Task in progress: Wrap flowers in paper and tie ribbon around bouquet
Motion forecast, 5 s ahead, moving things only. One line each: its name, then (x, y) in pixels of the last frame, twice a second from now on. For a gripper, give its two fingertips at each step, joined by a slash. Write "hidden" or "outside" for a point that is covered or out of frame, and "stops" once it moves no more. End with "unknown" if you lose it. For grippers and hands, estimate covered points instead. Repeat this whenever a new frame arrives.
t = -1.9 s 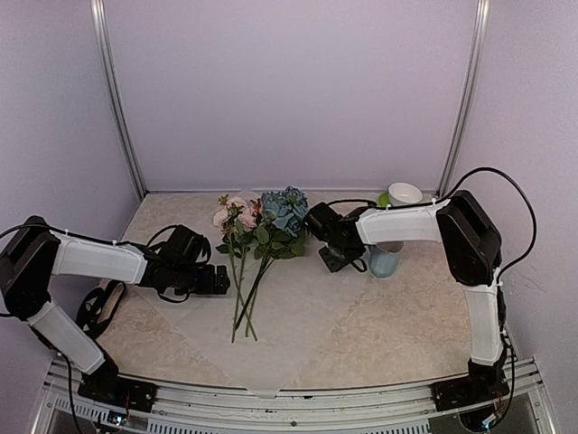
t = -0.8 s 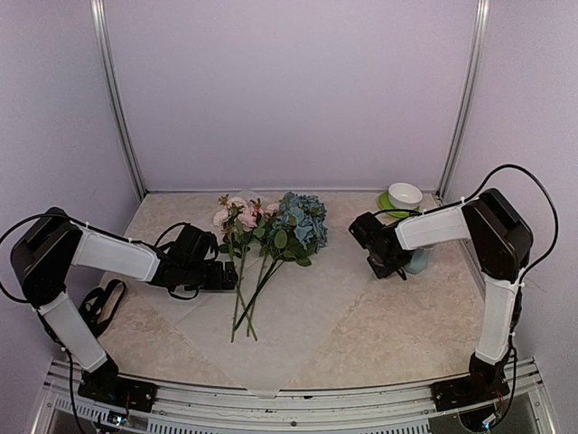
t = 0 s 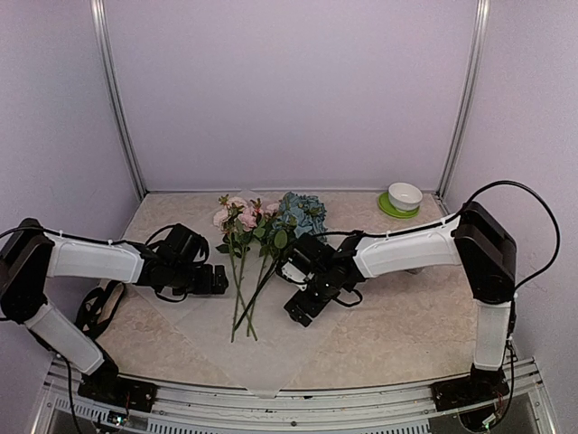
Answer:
robot's left gripper: (195, 285)/(227, 283) (190, 285)/(221, 283) (226, 275)/(257, 280) (214, 269)/(246, 273) (200, 276)/(234, 282) (195, 282)/(230, 286) (197, 282)/(231, 287) (222, 281)/(244, 291) (223, 310)/(245, 325) (231, 317)/(240, 322) (234, 326)/(234, 326)
robot's right gripper: (293, 316)/(318, 291) (305, 308)/(329, 290) (320, 311)/(346, 296) (317, 312)/(341, 292) (288, 375)/(291, 339) (285, 394)/(284, 361) (275, 357)/(275, 356) (276, 333)/(276, 333) (283, 326)/(283, 326) (279, 328)/(285, 319) (303, 347)/(307, 341)

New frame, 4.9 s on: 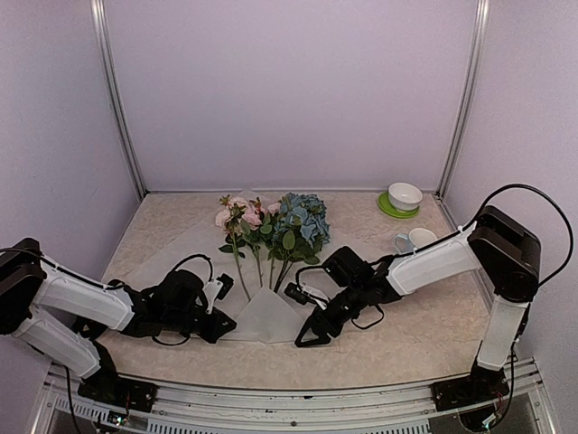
white wrapping paper: (251, 276) (251, 277) (252, 281) (253, 283) stops
robot's left gripper: (235, 325)/(235, 325) (230, 324)/(230, 324) (220, 310)/(234, 316) (231, 323)/(250, 342) (228, 332)/(243, 342) (235, 337)/(248, 343) (234, 337)/(248, 343) (251, 336)/(255, 338) (219, 316)/(229, 319) (250, 347)/(254, 349) (235, 363)/(238, 364)
robot's right gripper: (297, 344)/(303, 335) (308, 344)/(308, 344) (315, 351)/(315, 351) (312, 340)/(312, 340) (315, 336)/(316, 336) (315, 315)/(325, 307) (301, 343)/(301, 343) stops

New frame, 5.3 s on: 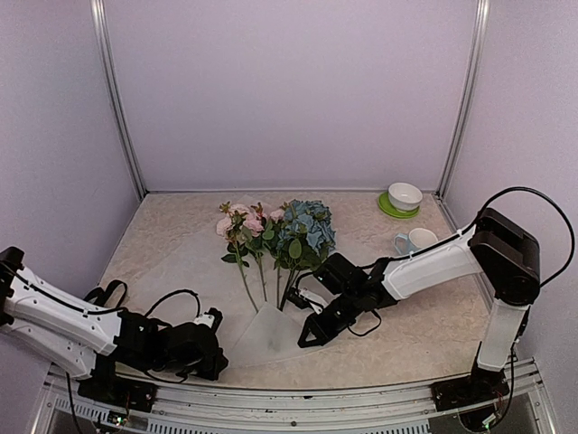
robot's left gripper: (223, 363)/(226, 364) (243, 343)/(246, 343) (250, 350)/(253, 351) (236, 360)/(239, 361) (244, 359)/(246, 360) (236, 359)/(238, 360) (240, 344)/(244, 346) (271, 331)/(277, 335) (268, 331)/(273, 335) stops
robot's right gripper: (303, 344)/(303, 344) (302, 344)/(302, 344) (302, 343)/(303, 343) (309, 341)/(310, 341) (332, 337)/(350, 334) (291, 320)/(303, 316) (305, 334)/(312, 332) (308, 332)/(315, 332) (334, 335)/(361, 332) (339, 339)/(365, 340) (328, 337)/(343, 339)

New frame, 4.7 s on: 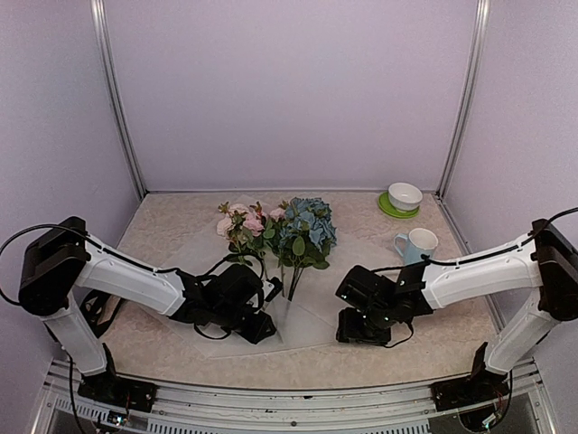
robot's left gripper: (268, 329)/(274, 332) (265, 329)/(272, 333) (258, 326)/(269, 334) (284, 311)/(295, 319) (280, 319)/(290, 327) (281, 318)/(292, 326) (282, 316)/(292, 325) (281, 315)/(292, 323) (280, 311)/(291, 319) (267, 273)/(284, 284) (235, 319)/(255, 329)
robot's right gripper: (337, 336)/(361, 339) (335, 339)/(343, 340) (340, 334)/(341, 334) (341, 332)/(344, 332) (336, 336)/(366, 344) (327, 330)/(345, 342) (327, 329)/(339, 338) (334, 328)/(334, 328) (326, 312)/(326, 313) stops

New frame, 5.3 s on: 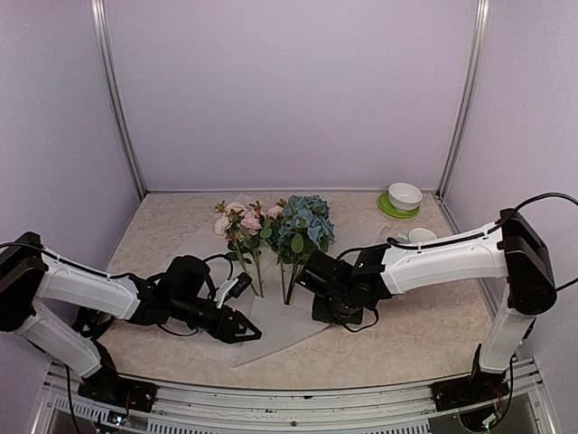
robot's left gripper: (250, 330)/(260, 334) (265, 317)/(265, 317) (259, 315)/(259, 315) (257, 317)/(257, 317) (256, 317)/(256, 317) (255, 316)/(255, 316) (255, 315)/(255, 315) stops
robot's right gripper: (328, 314)/(328, 314) (323, 320)/(339, 323) (325, 316)/(355, 322) (310, 315)/(317, 316) (337, 321)/(343, 321) (297, 324)/(299, 324) (343, 332)/(348, 331) (345, 320)/(367, 328) (338, 314)/(356, 321) (307, 312)/(328, 307) (316, 320)/(325, 316)

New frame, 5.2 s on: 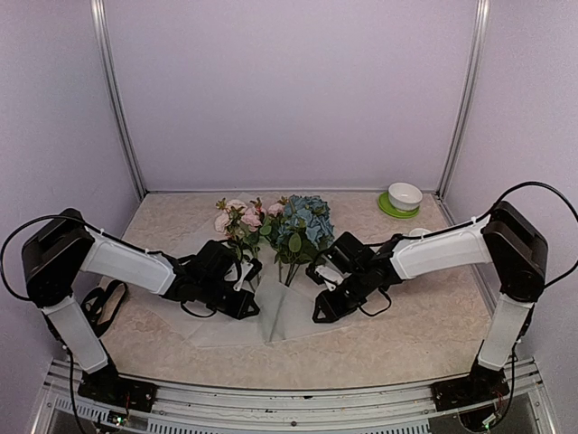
robot's left gripper: (257, 311)/(257, 311) (246, 302)/(259, 307) (273, 278)/(291, 302) (294, 316)/(304, 345) (298, 316)/(308, 340) (290, 314)/(297, 331) (289, 314)/(297, 330) (289, 316)/(297, 331) (289, 315)/(296, 331) (279, 305)/(288, 317) (276, 299)/(288, 306)
robot's right gripper: (315, 319)/(325, 315) (317, 319)/(318, 319) (314, 318)/(314, 318) (313, 320)/(313, 320) (316, 315)/(319, 314) (338, 308)/(355, 305) (344, 312)/(363, 316) (338, 308)/(352, 313) (347, 311)/(347, 311) (347, 299)/(347, 299) (348, 292)/(348, 292)

